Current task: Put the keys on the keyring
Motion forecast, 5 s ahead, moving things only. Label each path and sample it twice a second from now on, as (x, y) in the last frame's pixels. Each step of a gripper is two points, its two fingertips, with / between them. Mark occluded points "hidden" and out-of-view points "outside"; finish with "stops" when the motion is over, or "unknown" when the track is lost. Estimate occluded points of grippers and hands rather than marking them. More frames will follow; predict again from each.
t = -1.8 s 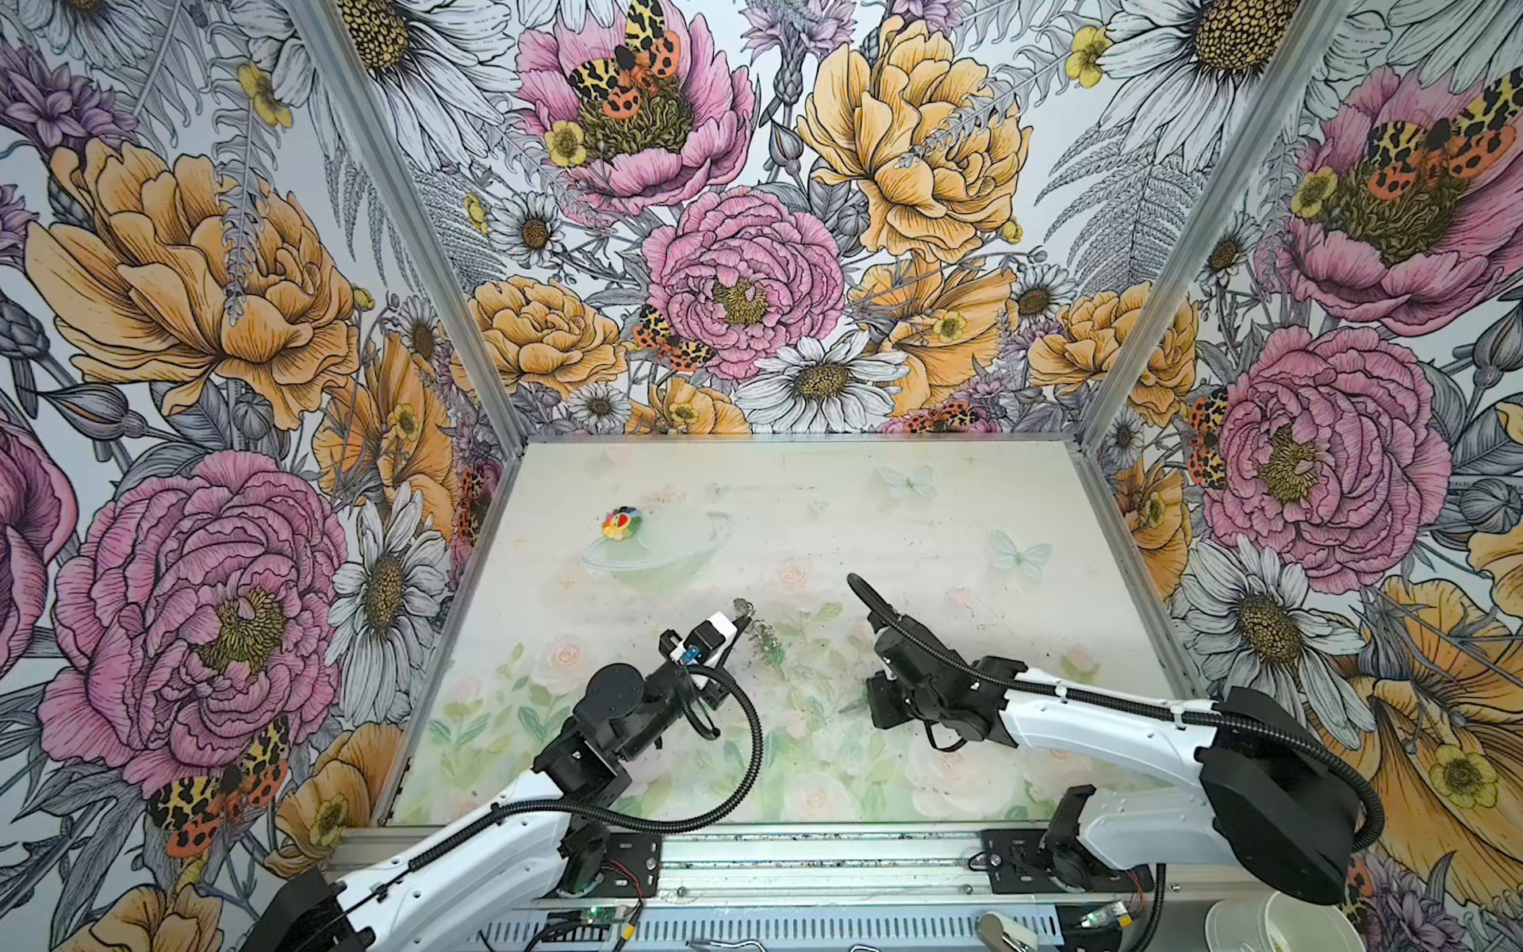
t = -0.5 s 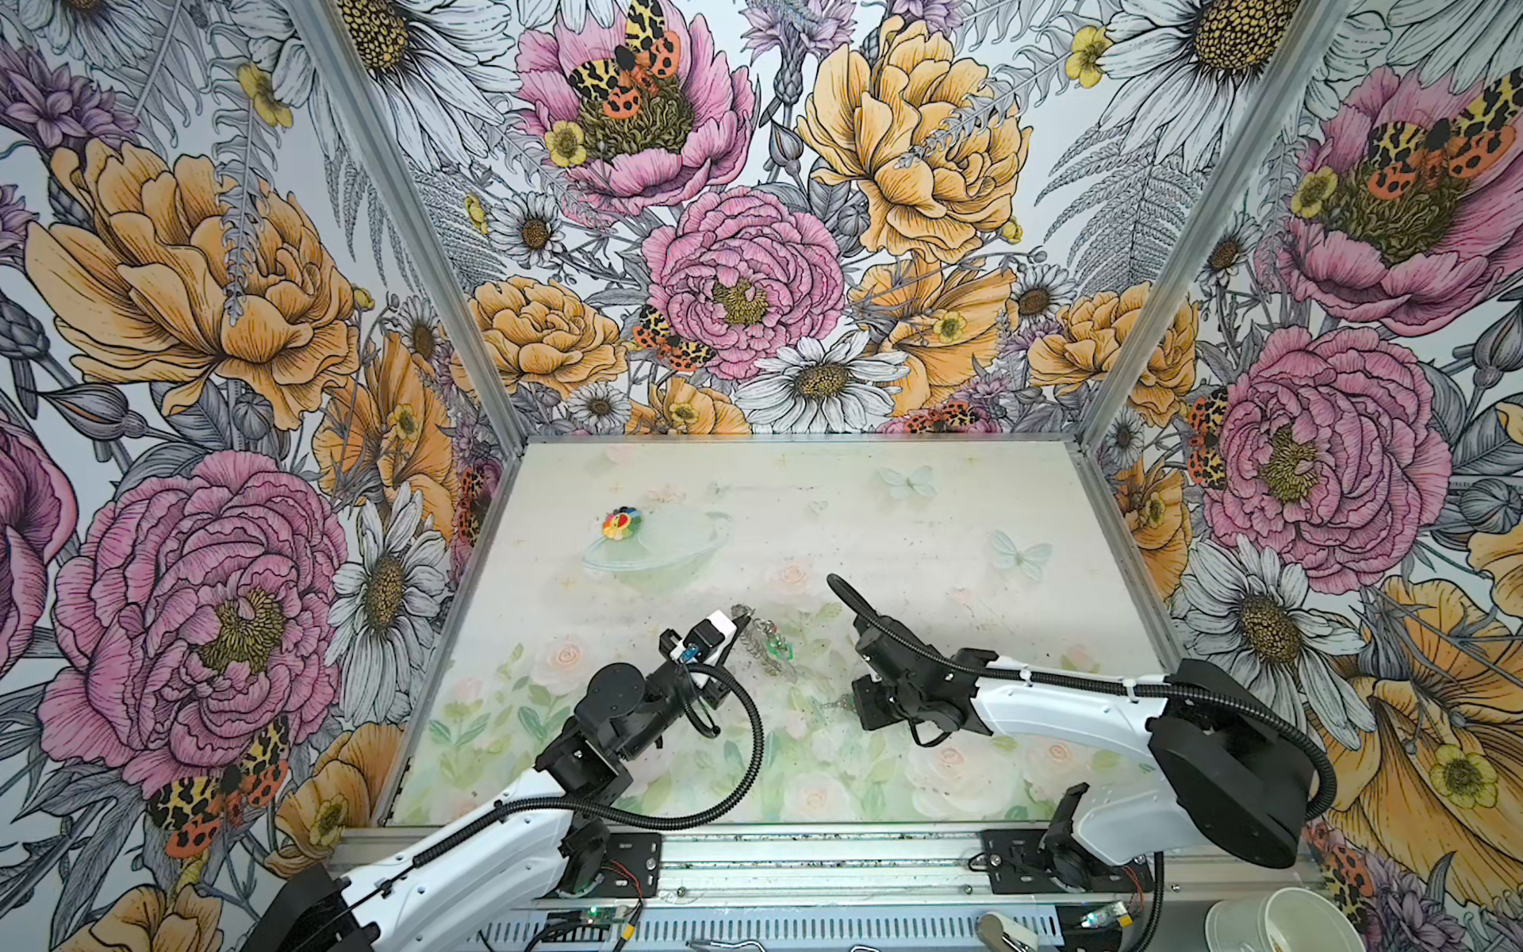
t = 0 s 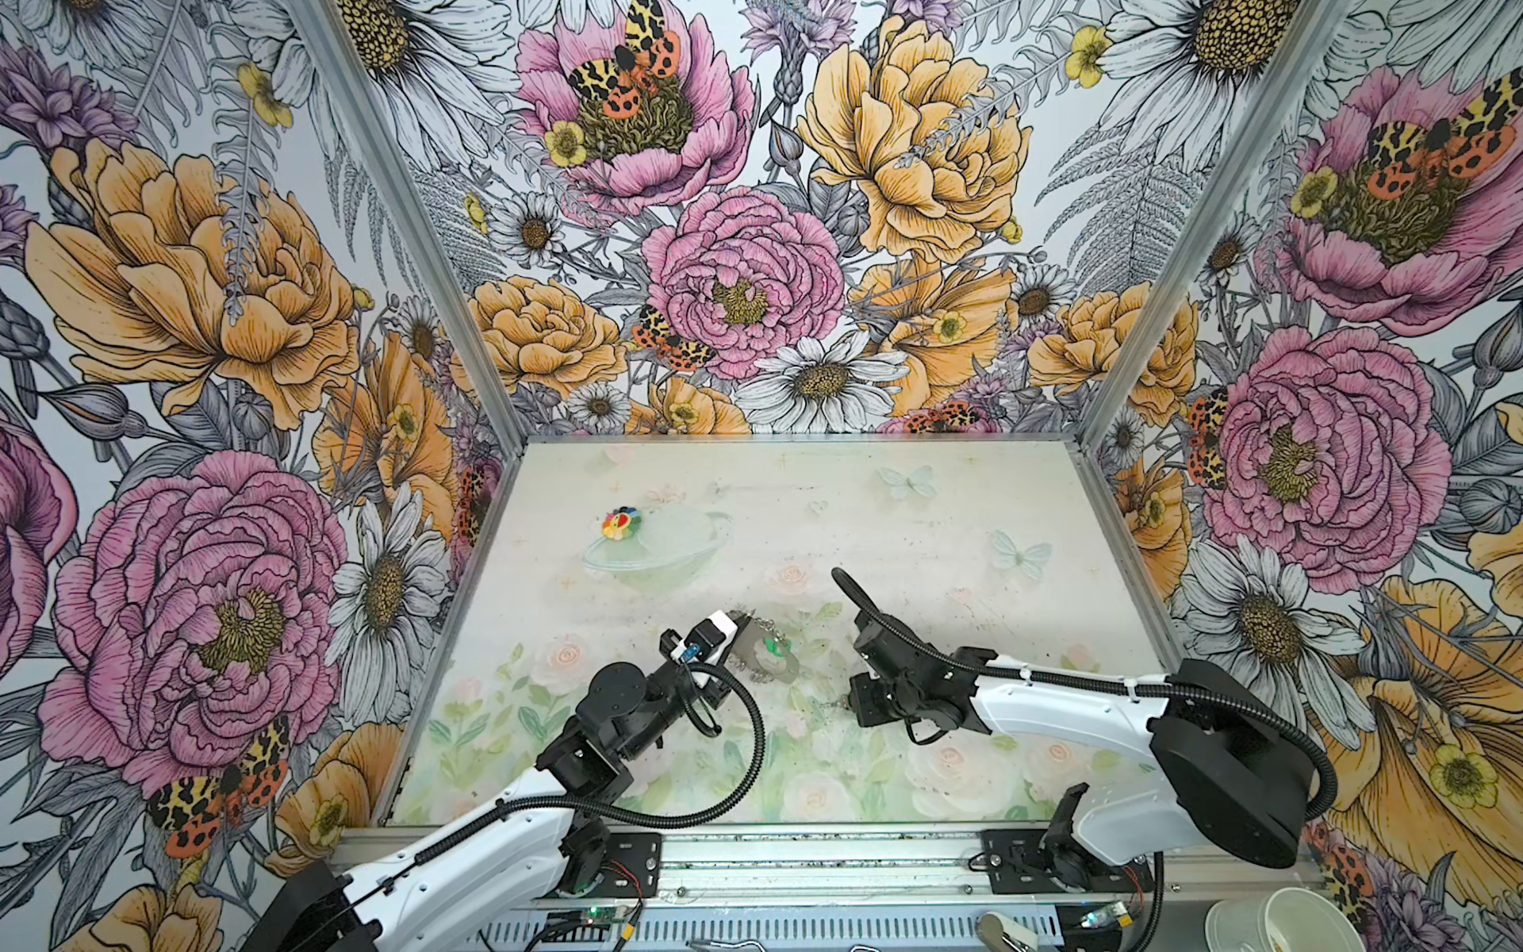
round metal keyring plate: (761, 647) (759, 652) (756, 657) (764, 670) (780, 689) (793, 703) stops
key with green tag: (850, 704) (851, 705) (852, 706) (847, 695) (838, 676) (829, 678) (821, 708) (818, 721) stops
robot's left gripper: (747, 617)/(747, 617) (746, 617)/(746, 617) (746, 617)/(747, 617) (770, 643)/(770, 643) (796, 681)/(796, 681) (801, 700)/(801, 700) (808, 717)/(808, 717) stops
robot's right gripper: (850, 701)/(861, 699) (848, 700)/(855, 699) (853, 705)/(854, 705) (859, 663)/(859, 663) (853, 650)/(854, 650) (831, 679)/(831, 678) (825, 708)/(825, 708) (825, 723)/(825, 723) stops

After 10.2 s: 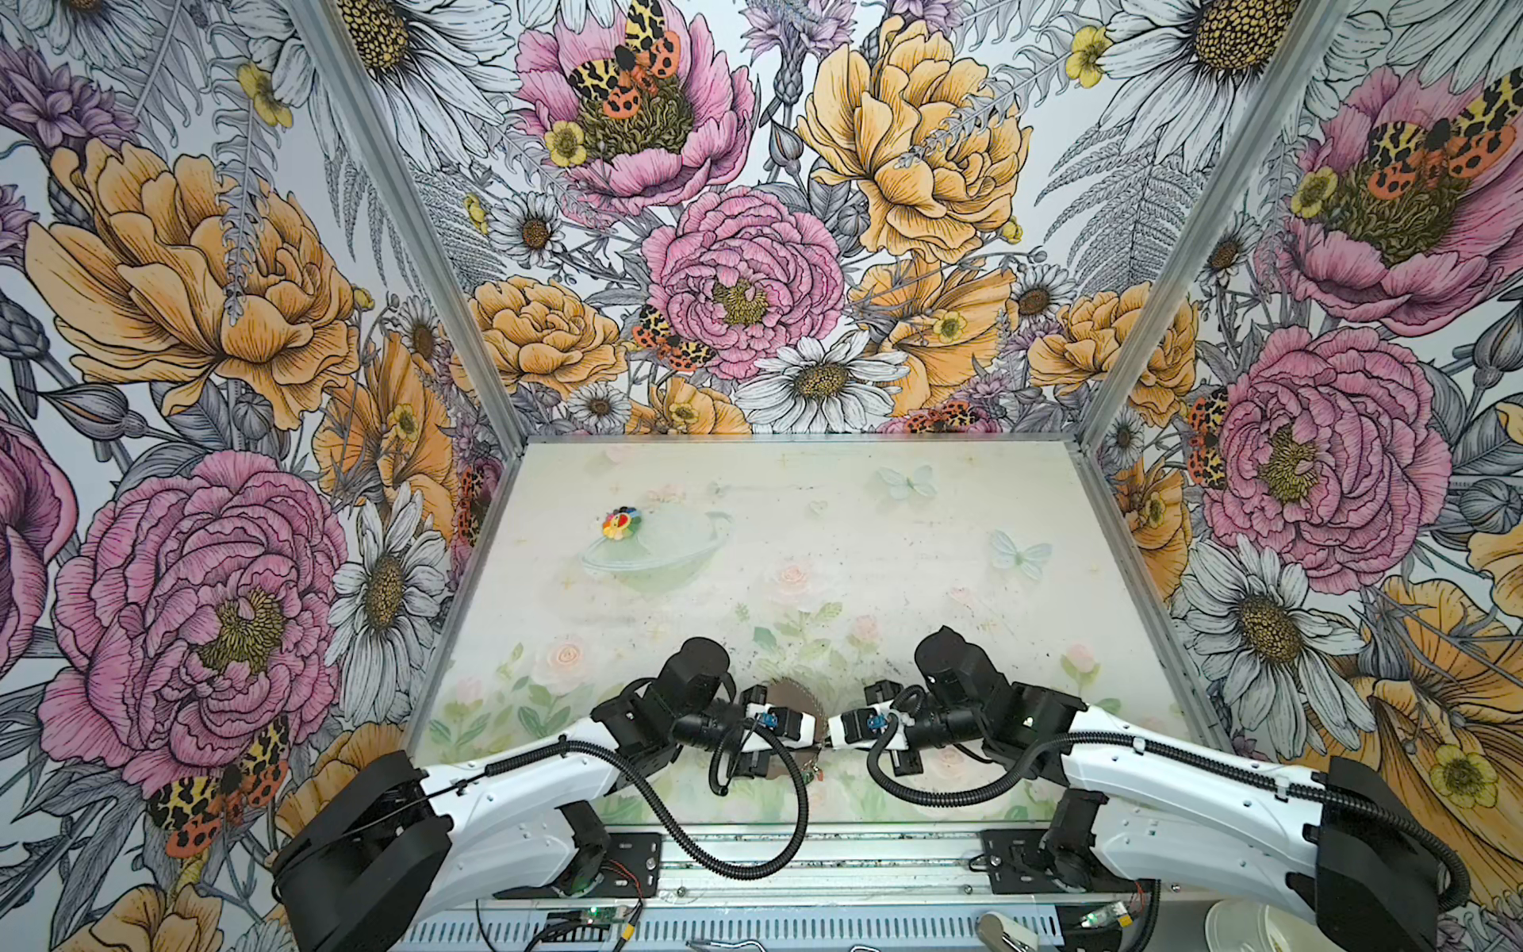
key with green tag: (819, 745) (821, 745) (821, 743) (821, 743) (821, 745) (821, 747) (819, 747) (817, 747) (819, 736) (823, 717) (824, 704)
robot's right gripper: (828, 740)/(827, 740) (828, 739)/(828, 738) (829, 738)/(829, 737) (830, 736)/(830, 735) (830, 733)/(830, 733) (826, 733)/(826, 732) (825, 732)/(825, 732) (829, 726)/(829, 725) (830, 705)/(830, 704) (828, 682)/(828, 681) (827, 708)/(827, 707)

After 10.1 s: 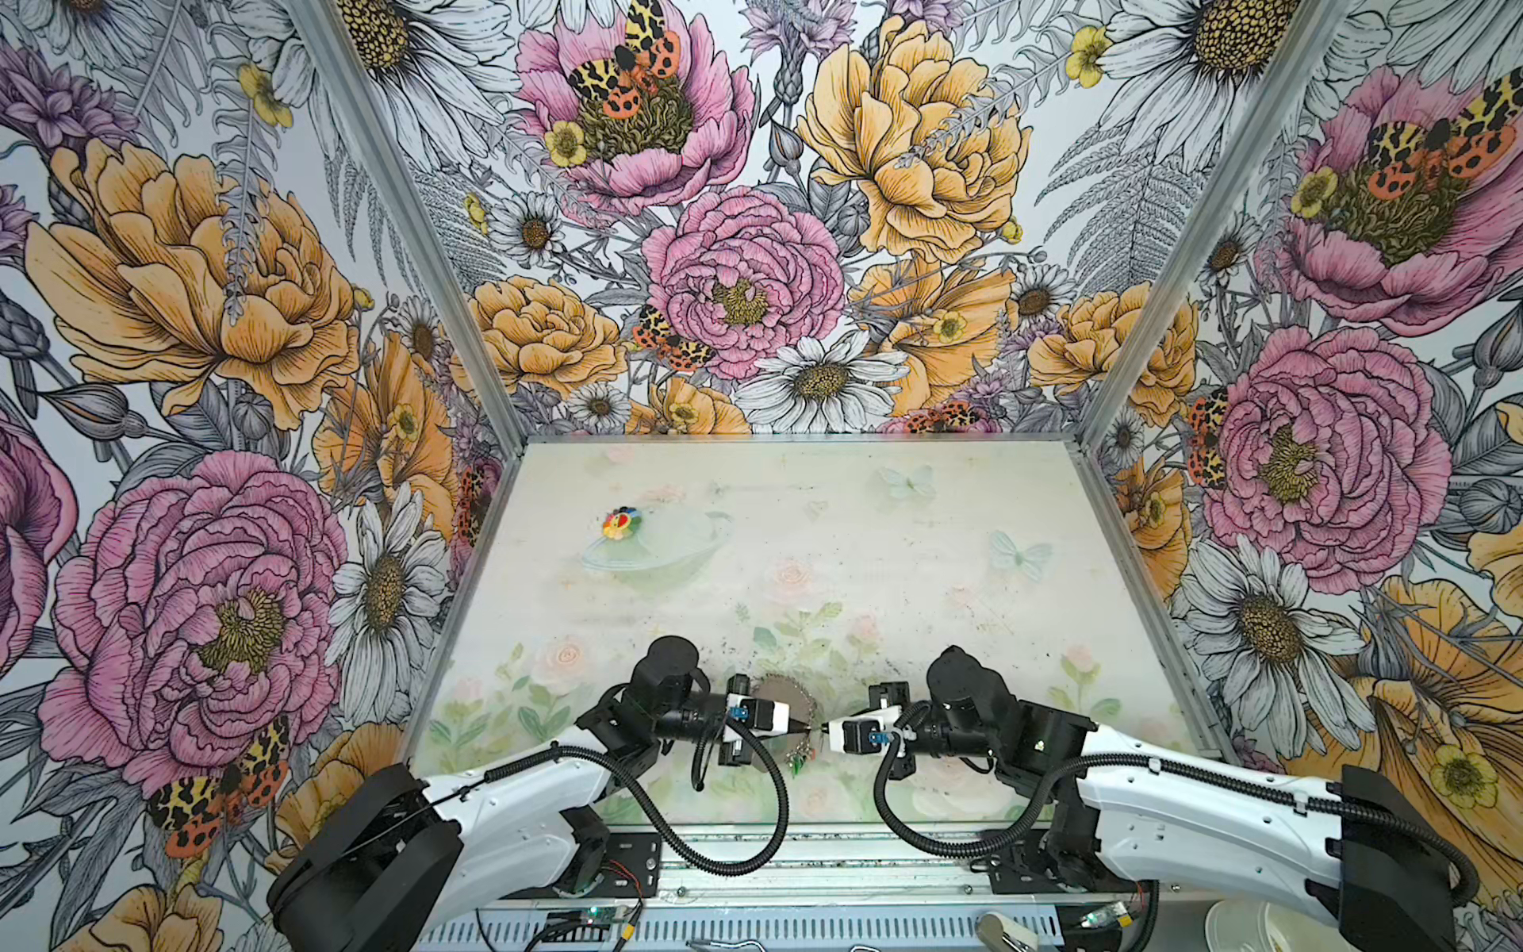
robot's left gripper: (806, 728)/(806, 729) (806, 729)/(806, 730) (805, 733)/(805, 733) (806, 736)/(806, 736) (812, 747)/(812, 747) (817, 755)/(817, 755) (819, 762)/(819, 762) (816, 742)/(816, 742) (809, 711)/(809, 711) stops

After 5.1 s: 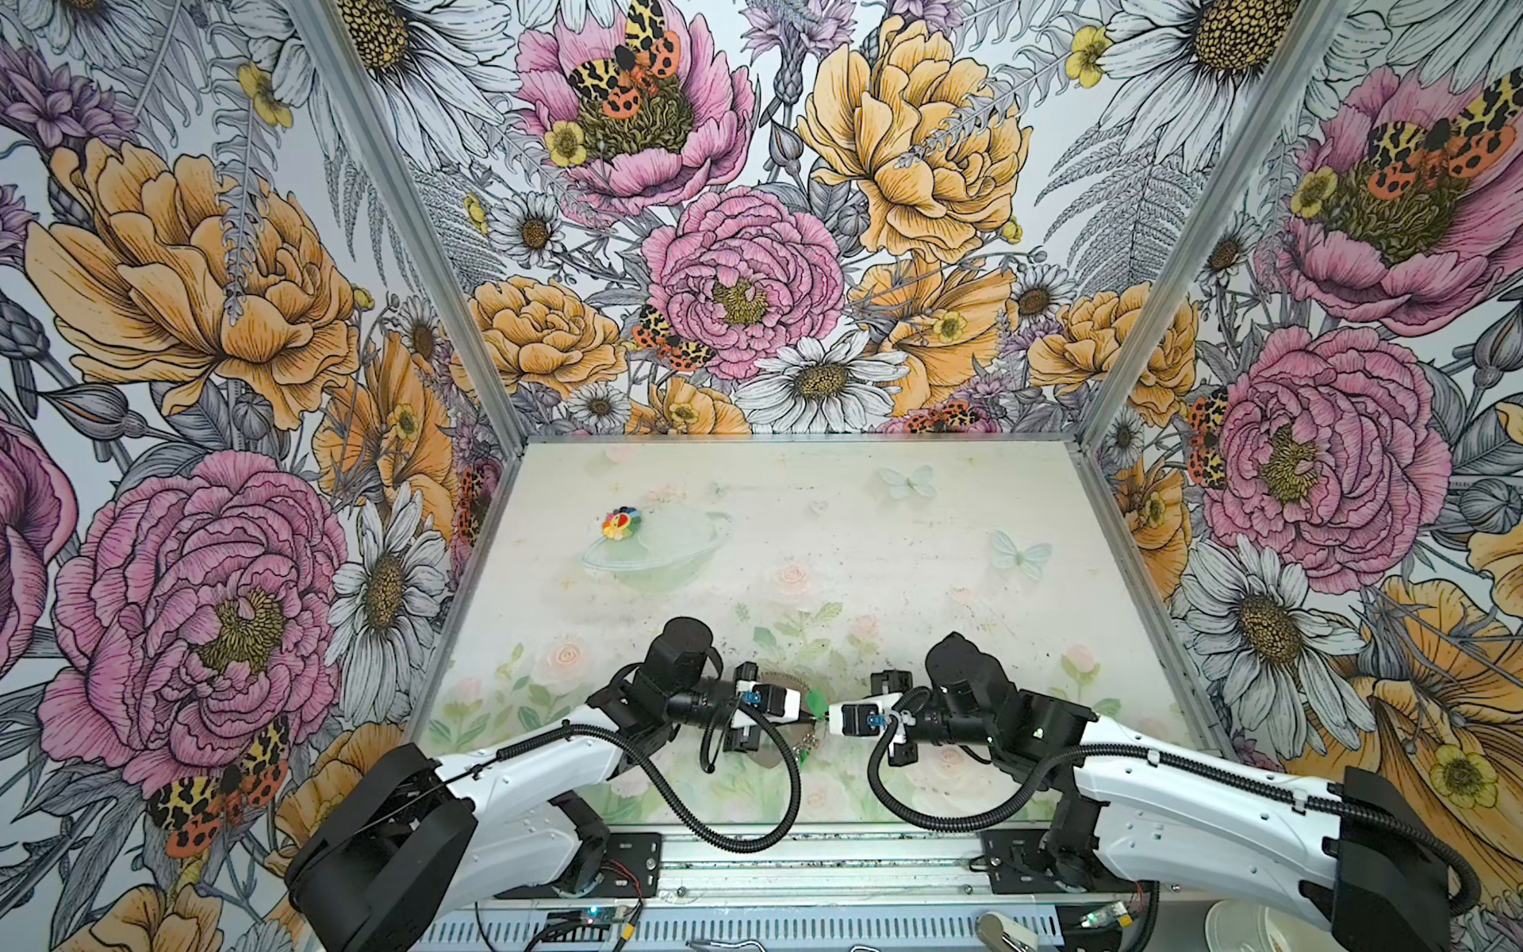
robot's right gripper: (827, 717)/(827, 716) (827, 720)/(827, 719) (827, 719)/(827, 719) (827, 719)/(827, 718) (827, 723)/(827, 723) (840, 682)/(840, 682) (830, 713)/(830, 712) stops

